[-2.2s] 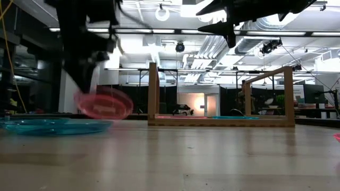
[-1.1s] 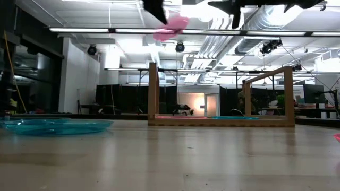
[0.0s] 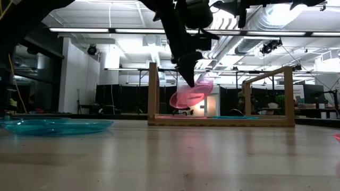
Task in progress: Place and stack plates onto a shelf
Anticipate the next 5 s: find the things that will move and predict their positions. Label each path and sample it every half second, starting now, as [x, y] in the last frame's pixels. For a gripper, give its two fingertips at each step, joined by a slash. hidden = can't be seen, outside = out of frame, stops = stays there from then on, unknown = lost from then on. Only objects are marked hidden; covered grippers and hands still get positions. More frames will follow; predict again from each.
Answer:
translucent pink plate: [191, 94] [185, 103] [186, 100] [185, 102] [185, 105] [183, 112] [183, 117] stops
robot's left gripper: [192, 87]/[192, 87] [184, 99]/[184, 99] [188, 94]/[188, 94] [185, 96]/[185, 96] [185, 97]/[185, 97] [182, 96]/[184, 98] [181, 89]/[184, 91] [197, 14]/[200, 6] outside outside outside
robot's right gripper: outside/[213, 4] outside/[213, 11] [216, 31]/[221, 40] [230, 11]/[234, 20] [236, 4]/[240, 14] [236, 3]/[239, 13] [236, 3]/[239, 13] [235, 3]/[238, 13] [235, 1]/[237, 13] [235, 1]/[237, 13] [194, 19]/[198, 34]

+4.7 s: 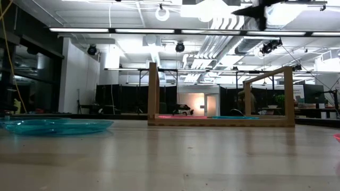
translucent blue plate: [58, 127] [58, 127] [58, 127] [58, 127] [124, 123] [200, 119] [223, 129] [223, 129] [215, 129] [205, 112] [207, 80]
robot's right gripper: [226, 1]/[228, 14] [176, 37]/[182, 53] [128, 78]/[141, 89] [101, 121]/[117, 128] [120, 132]/[120, 132] [219, 103]/[219, 103] [253, 83]/[253, 83] [254, 95]/[262, 104] [243, 120]/[263, 138] [244, 138]/[246, 139] [227, 70]/[227, 70]

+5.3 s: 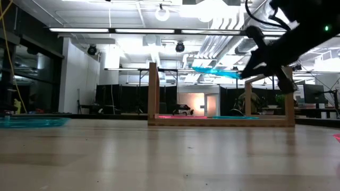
translucent blue plate: [217, 73] [226, 88] [235, 103] [238, 110] [239, 116] stops
robot's right gripper: [240, 77]/[240, 77] [246, 98]/[246, 98] [254, 98]/[254, 98] [259, 102]/[260, 102] [253, 105]/[267, 109] [219, 79]/[233, 86] outside/[185, 1] outside outside/[314, 19] outside outside

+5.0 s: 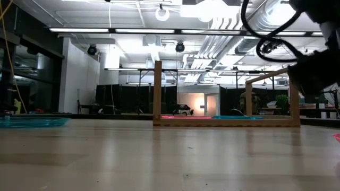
translucent pink plate: [337, 137] [336, 135] [291, 22] [186, 53] [200, 76] [184, 101] [185, 107] [186, 113] [186, 116] stops
robot's left gripper: outside outside outside outside outside outside outside outside outside outside [80, 59]/[74, 56]
robot's right gripper: outside outside [339, 46]/[339, 46] [214, 58]/[214, 58] [222, 72]/[222, 72] [206, 95]/[206, 95] [204, 97]/[205, 97] [200, 88]/[209, 95] [191, 30]/[196, 43] [185, 8]/[189, 24] [185, 9]/[189, 25]

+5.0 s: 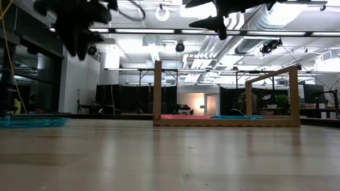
translucent blue plate: [32, 123] [32, 123] [32, 123] [32, 123] [30, 123] [39, 119] [69, 95] [110, 65] [157, 52] [204, 40] [231, 65]
robot's left gripper: [80, 59]/[74, 56] [66, 106]/[58, 105] [80, 110]/[73, 110] [72, 121]/[64, 121] [66, 125]/[58, 125] [72, 117]/[72, 117] [94, 84]/[94, 84] [98, 44]/[98, 44] outside [184, 16]/[184, 16] [211, 66]/[211, 66]
robot's right gripper: [185, 9]/[189, 25] [186, 11]/[189, 27] [186, 12]/[190, 28] [187, 16]/[191, 32] [187, 16]/[191, 32] [187, 16]/[191, 32] [187, 16]/[191, 32] [188, 15]/[192, 31] outside/[210, 9] outside outside

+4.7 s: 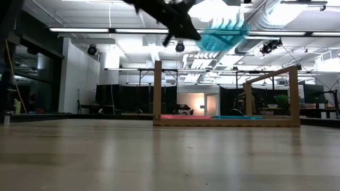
translucent blue plate: [223, 35] [234, 79] [236, 97] [235, 113] [235, 113] [235, 113] [236, 113] stops
robot's left gripper: [199, 38]/[199, 38] [212, 80]/[212, 80] [214, 88]/[214, 88] [211, 77]/[217, 73] [178, 3]/[179, 0] outside outside outside stops
robot's right gripper: outside outside outside outside [209, 14]/[214, 29] [219, 95]/[220, 96] [223, 114]/[224, 115] [237, 92]/[237, 92] outside outside outside

